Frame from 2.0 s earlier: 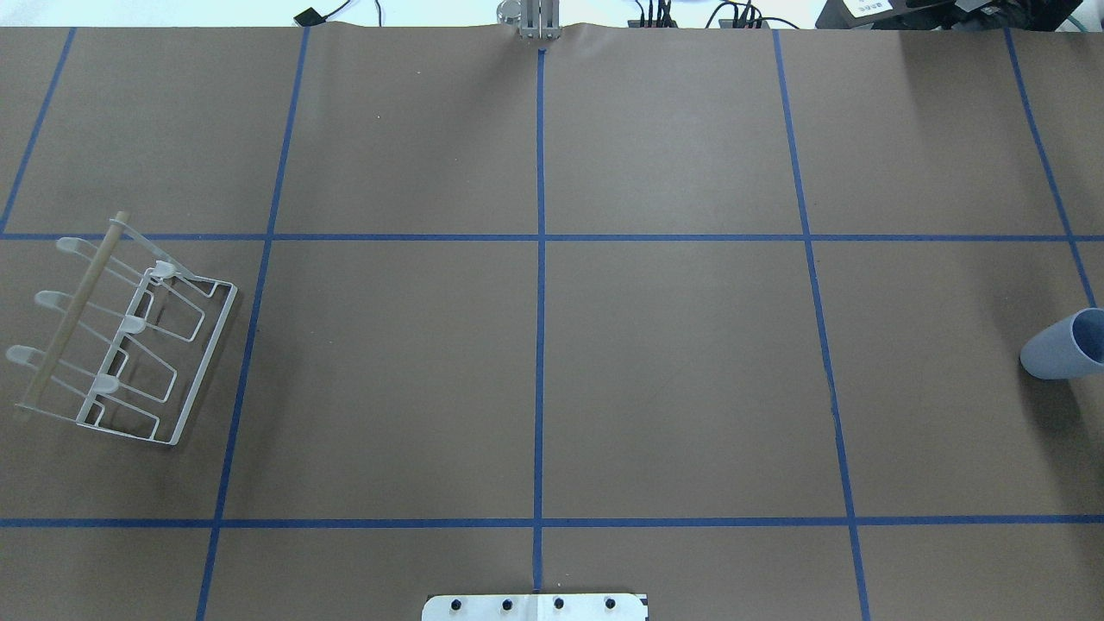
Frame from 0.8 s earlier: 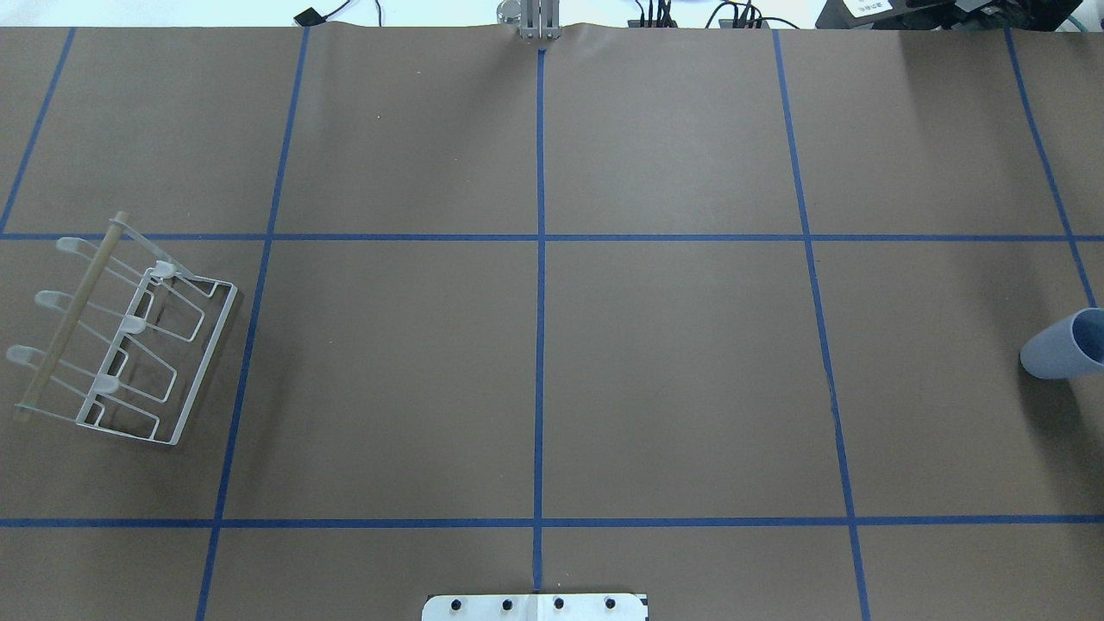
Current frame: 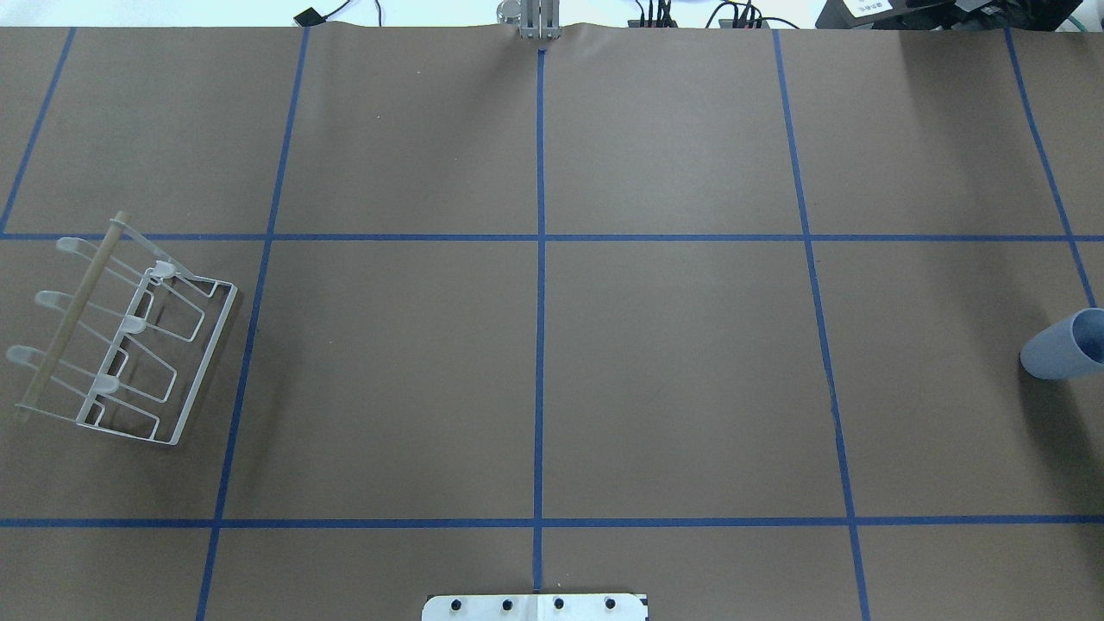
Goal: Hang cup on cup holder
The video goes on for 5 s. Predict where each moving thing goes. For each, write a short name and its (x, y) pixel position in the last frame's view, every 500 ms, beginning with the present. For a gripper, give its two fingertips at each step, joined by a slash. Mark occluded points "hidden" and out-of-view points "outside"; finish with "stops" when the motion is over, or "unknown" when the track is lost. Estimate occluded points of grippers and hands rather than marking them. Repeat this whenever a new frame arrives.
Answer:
light blue cup: (1068, 343) (1068, 343) (1068, 343) (1068, 343) (1068, 343) (1067, 344) (1065, 344) (1044, 309) (1007, 229) (949, 139) (911, 112)
robot's right gripper: outside (1100, 287)/outside outside (1101, 321)/outside (1095, 330)/outside (1089, 337)/outside (1097, 331)/outside (1081, 302)/(1083, 301) (1039, 217)/(1042, 216) (986, 135)/(988, 136) (949, 125)/(950, 126)

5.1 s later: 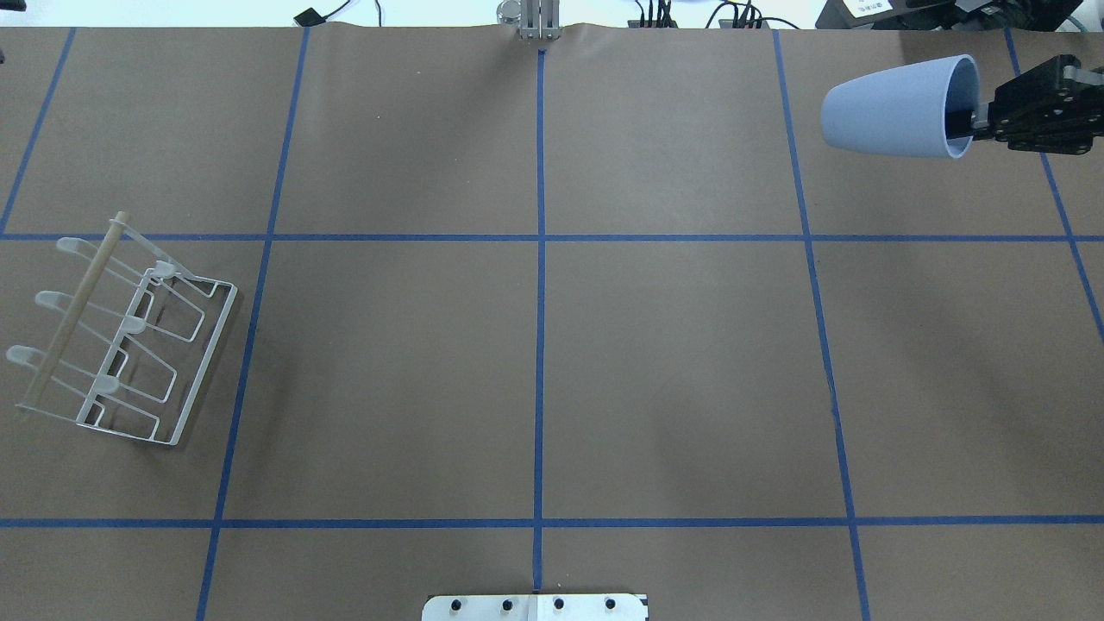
light blue cup: (902, 109) (843, 117) (759, 133) (685, 166) (627, 194) (609, 210) (606, 221) (605, 228) (606, 238) (607, 250) (609, 255)
robot's left gripper: outside (177, 109)/(185, 34) (307, 158)/(311, 71) (450, 185)/(444, 78) (484, 208)/(480, 101) (508, 251)/(510, 150) (522, 266)/(526, 165) (532, 288)/(539, 190) (540, 290)/(548, 191) (542, 290)/(550, 192) (551, 285)/(556, 204)
robot's right gripper: (937, 125)/(938, 127) (878, 138)/(878, 141) (792, 163)/(791, 166) (712, 200)/(711, 203) (659, 226)/(659, 229) (647, 242)/(646, 245) (644, 253)/(643, 256) (644, 259)/(643, 262) (643, 266)/(642, 269) (644, 279)/(643, 282) (646, 279)/(640, 296)

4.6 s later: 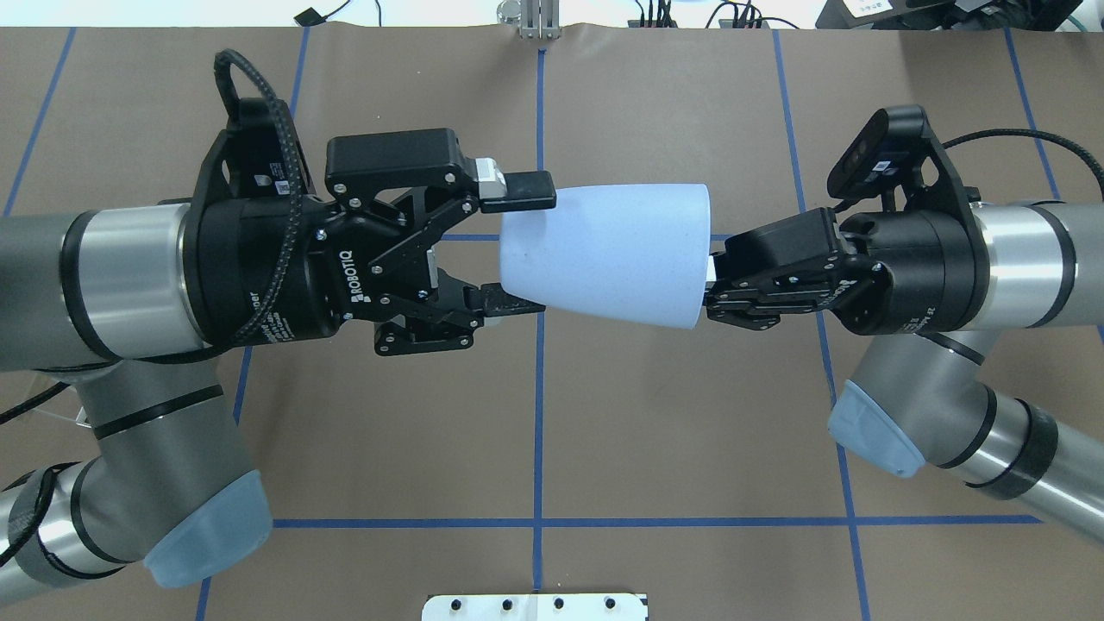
light blue cup: (607, 252) (610, 256) (599, 245) (570, 202) (536, 169) (489, 168) (431, 176) (371, 181) (305, 174) (239, 172) (180, 189)
robot's left gripper: (543, 290)/(551, 192) (550, 287)/(554, 205) (543, 284)/(547, 203) (510, 229)/(514, 155) (482, 182)/(498, 120) (430, 175)/(466, 134) (375, 171)/(423, 146) (316, 169)/(369, 158) (249, 151)/(306, 150) (176, 133)/(237, 140) (98, 139)/(161, 153)
robot's right gripper: (644, 281)/(643, 284) (650, 275)/(641, 298) (693, 256)/(670, 312) (760, 184)/(737, 241) (863, 75)/(867, 111) (946, 86)/(978, 103) (1013, 139)/(1063, 136) (1057, 204)/outside (1085, 239)/outside outside outside

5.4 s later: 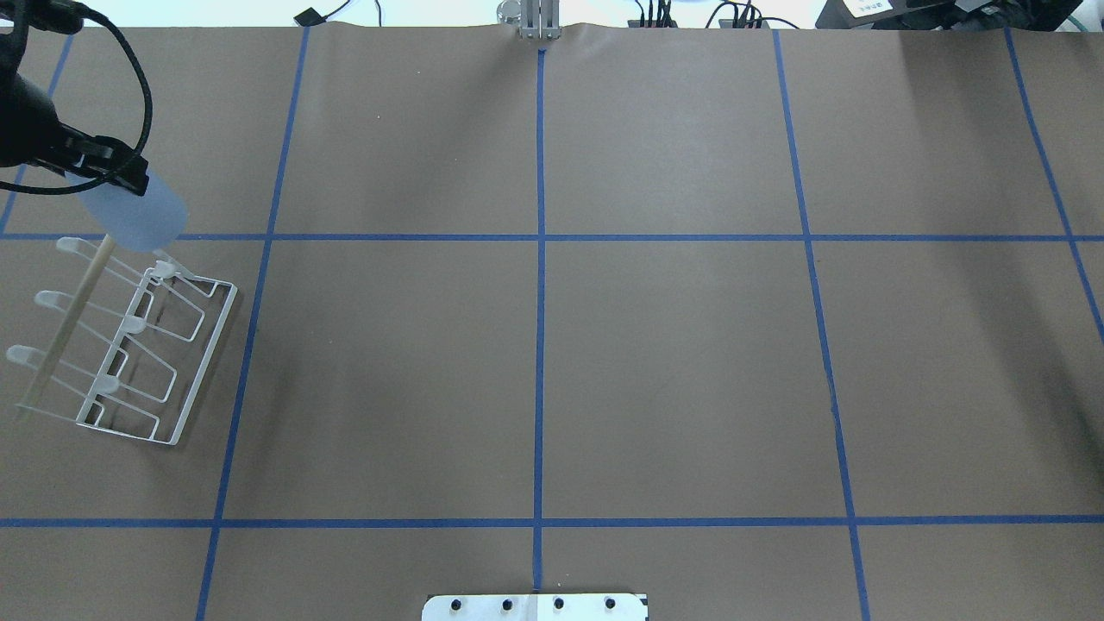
light blue cup: (131, 204) (133, 219) (138, 228) (146, 238) (156, 250) (160, 258) (160, 261) (163, 268) (185, 287) stops
robot's left gripper: (75, 167)/(137, 182) (77, 184)/(138, 198) (85, 191)/(144, 204) (95, 201)/(153, 213) (108, 213)/(165, 226) (114, 222)/(170, 235) (115, 225)/(171, 238) (110, 229)/(166, 242) (92, 224)/(169, 244) (91, 214)/(167, 237) outside/(64, 185)

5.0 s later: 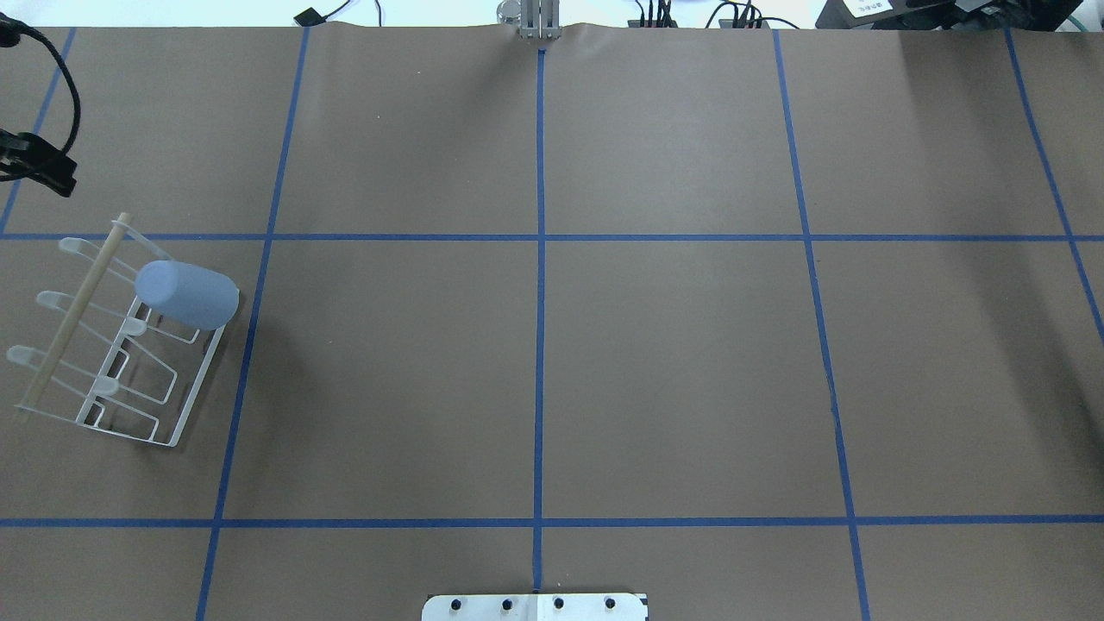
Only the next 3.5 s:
robot's left gripper: outside/(64, 185) outside outside outside outside outside stops

